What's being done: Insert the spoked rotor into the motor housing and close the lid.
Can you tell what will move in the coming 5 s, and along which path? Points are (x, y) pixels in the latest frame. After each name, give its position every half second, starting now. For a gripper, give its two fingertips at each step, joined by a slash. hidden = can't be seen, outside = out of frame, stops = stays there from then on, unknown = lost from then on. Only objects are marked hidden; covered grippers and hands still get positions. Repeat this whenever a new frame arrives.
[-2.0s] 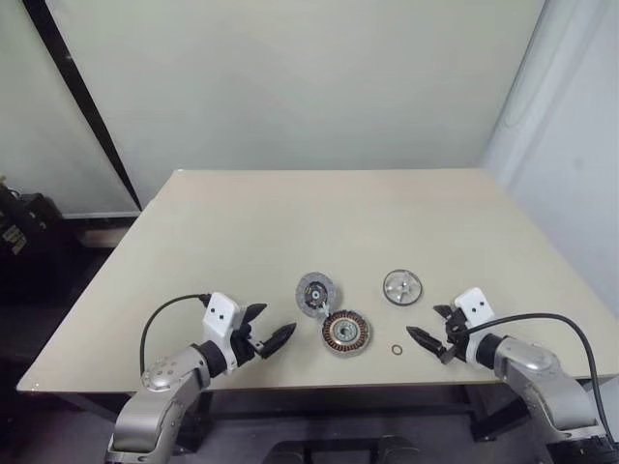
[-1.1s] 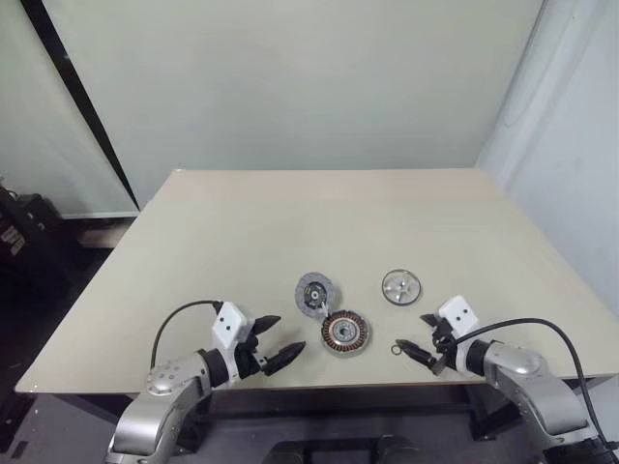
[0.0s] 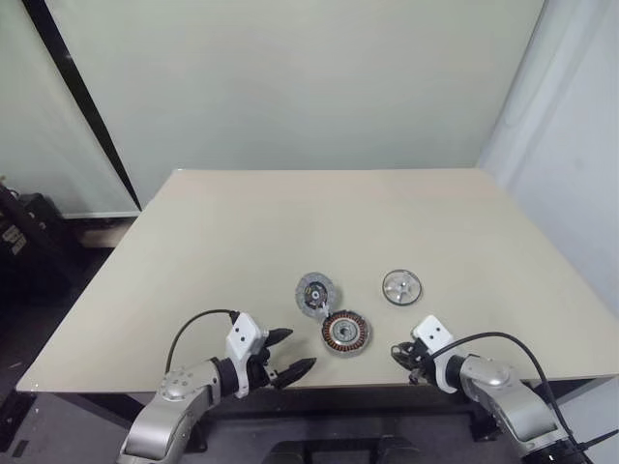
small dark ring: (397, 350) (381, 325) (343, 324) (343, 328) stops
right gripper: (392, 354)/(399, 345) (376, 329)/(384, 319) (339, 326)/(347, 317) (339, 331)/(346, 324) (339, 333)/(346, 326) (340, 333)/(346, 326) (340, 334)/(346, 327) (340, 334)/(346, 327) (334, 338)/(351, 320) (339, 330)/(342, 326) (340, 332)/(343, 328)

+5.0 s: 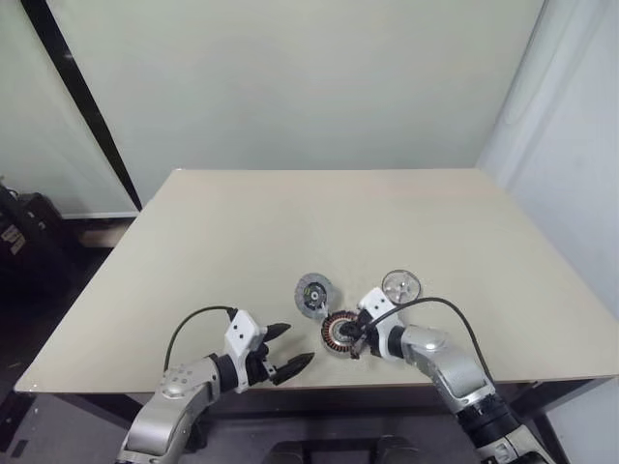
silver spoked rotor: (401, 287) (401, 287) (398, 285) (395, 282) (392, 277) (388, 279) (352, 304) (339, 319) (340, 322) (343, 326) (343, 327)
right gripper: (340, 332)/(343, 328) (373, 279)/(400, 271) (389, 276)/(402, 287) (391, 277)/(400, 287) (393, 275)/(398, 282) (389, 276)/(395, 282) (354, 300)/(360, 306) (340, 313)/(345, 319) (341, 315)/(346, 321) (348, 318)/(353, 324) (379, 303)/(395, 297)

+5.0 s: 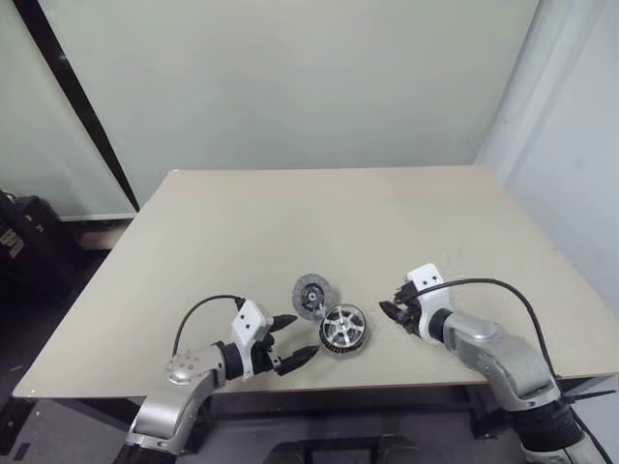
silver spoked rotor: (343, 327) (344, 327) (344, 329) (343, 332) (342, 332) (342, 332) (342, 332) (342, 332) (336, 332) (327, 334) (319, 334)
motor housing with copper coils: (345, 334) (345, 334) (345, 334) (345, 334) (343, 334) (343, 334) (343, 334) (343, 334) (337, 335) (328, 336) (320, 335)
round gray motor lid: (315, 295) (315, 295) (315, 295) (315, 295) (315, 295) (315, 295) (315, 295) (315, 295) (324, 295) (335, 296) (345, 297)
left gripper: (298, 317)/(320, 346) (297, 317)/(319, 346) (297, 318)/(319, 347) (297, 318)/(319, 347) (295, 323)/(313, 346) (291, 337)/(299, 344) (278, 346)/(281, 349) (279, 348)/(282, 350) (276, 347)/(280, 349) stops
right gripper: (379, 303)/(395, 297) (372, 308)/(375, 297) (361, 324)/(364, 310) (356, 330)/(360, 315) (357, 342)/(364, 325) (368, 346)/(378, 329) (366, 354)/(371, 334) (357, 354)/(364, 331) (346, 354)/(346, 329) (336, 354)/(327, 326) (325, 353)/(310, 323)

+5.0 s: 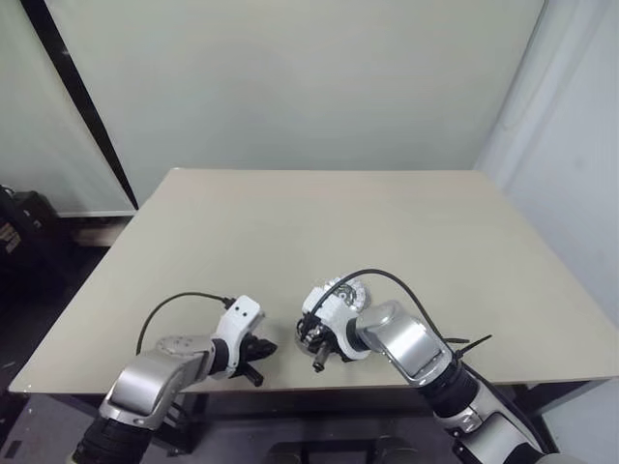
round gray motor lid: (345, 297) (337, 292) (337, 292) (339, 293) (350, 299) (360, 305) (366, 310) (367, 314) (368, 318) (353, 323) (336, 328)
right gripper: (325, 353)/(310, 323) (320, 359)/(310, 326) (333, 362)/(328, 330) (333, 364)/(333, 333) (329, 362)/(324, 333) (325, 360)/(316, 332) (322, 349)/(317, 321) (320, 325)/(327, 298) (319, 302)/(337, 276) (335, 301)/(350, 277) (336, 317)/(350, 292)

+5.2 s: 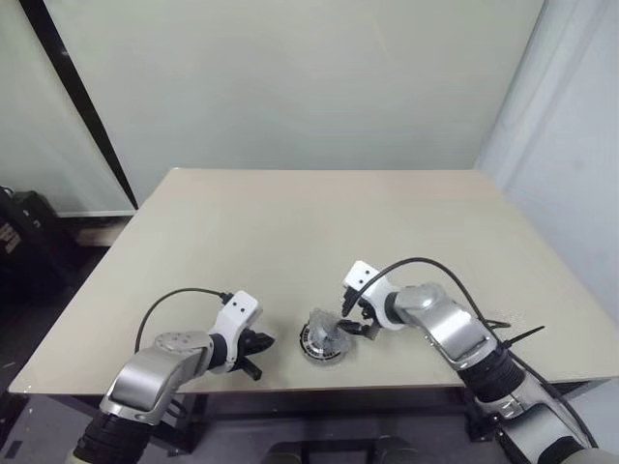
left gripper: (271, 337)/(275, 339) (271, 338)/(275, 340) (271, 340)/(275, 342) (271, 341)/(275, 343) (270, 342)/(274, 344) (270, 342)/(274, 344) (272, 342)/(276, 343) (273, 341)/(277, 343) (274, 340)/(277, 342) (294, 338)/(298, 340) (304, 337)/(308, 339)
right gripper: (337, 324)/(350, 299) (327, 334)/(340, 306) (323, 344)/(336, 313) (319, 354)/(331, 320) (316, 348)/(329, 318) (313, 345)/(326, 317) (313, 348)/(326, 319) (313, 348)/(326, 319) (313, 348)/(326, 319) (315, 348)/(327, 319) (319, 347)/(329, 319)

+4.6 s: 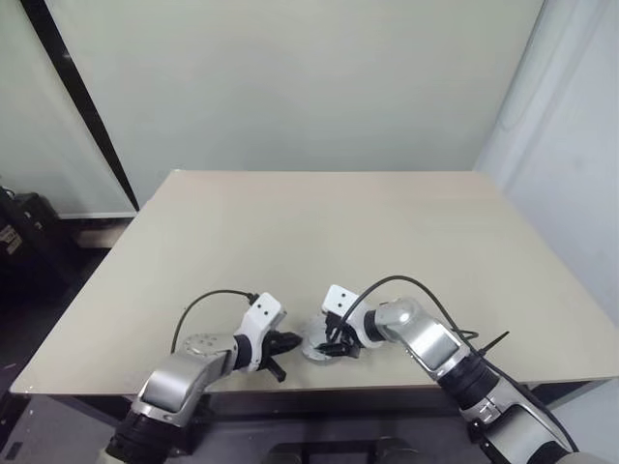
motor housing with copper coils: (324, 341) (330, 341) (330, 341) (329, 341) (329, 341) (328, 341) (327, 341) (324, 340) (321, 339) (316, 338) (310, 326)
round gray motor lid: (324, 337) (330, 336) (330, 336) (329, 336) (328, 336) (327, 336) (326, 336) (323, 335) (320, 334) (315, 333) (309, 321)
left gripper: (300, 337)/(304, 339) (305, 336)/(309, 339) (305, 336)/(309, 338) (304, 336)/(308, 338) (304, 336)/(308, 338) (303, 336)/(307, 338) (302, 336)/(306, 338) (301, 336)/(305, 338) (292, 330)/(302, 335) (273, 316)/(296, 320) (283, 316)/(295, 306)
right gripper: (315, 348)/(327, 319) (320, 347)/(330, 319) (302, 324)/(320, 296) (314, 320)/(333, 310) (327, 317)/(345, 325) (330, 320)/(348, 336) (326, 327)/(344, 345) (324, 330)/(341, 347) (322, 330)/(338, 346) (319, 328)/(335, 345) (317, 317)/(331, 334)

